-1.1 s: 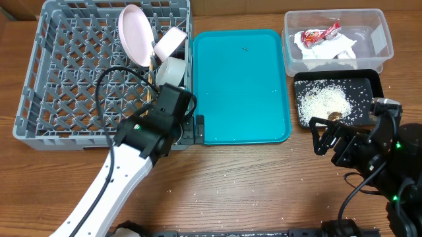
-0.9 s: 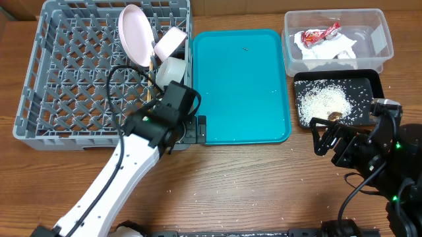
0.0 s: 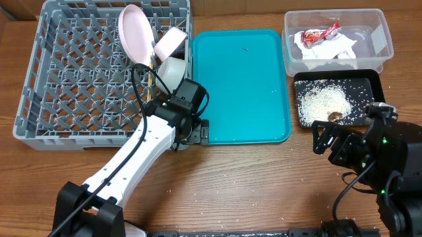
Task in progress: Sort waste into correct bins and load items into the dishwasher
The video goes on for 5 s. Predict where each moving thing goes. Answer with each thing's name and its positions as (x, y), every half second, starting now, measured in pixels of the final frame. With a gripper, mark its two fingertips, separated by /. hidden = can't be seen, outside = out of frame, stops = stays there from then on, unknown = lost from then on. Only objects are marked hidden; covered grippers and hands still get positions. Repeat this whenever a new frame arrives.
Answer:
robot's left gripper: (168, 136)/(200, 136) (168, 136)/(200, 136) (168, 136)/(200, 136) (168, 136)/(200, 136) (168, 136)/(200, 136) (163, 112)/(198, 111) (94, 82)/(139, 81) (101, 133)/(140, 131) (114, 135)/(149, 134) (115, 141)/(149, 138) (115, 141)/(149, 138)
robot's right gripper: (314, 125)/(348, 135) (311, 121)/(347, 119) (301, 134)/(334, 130) stops

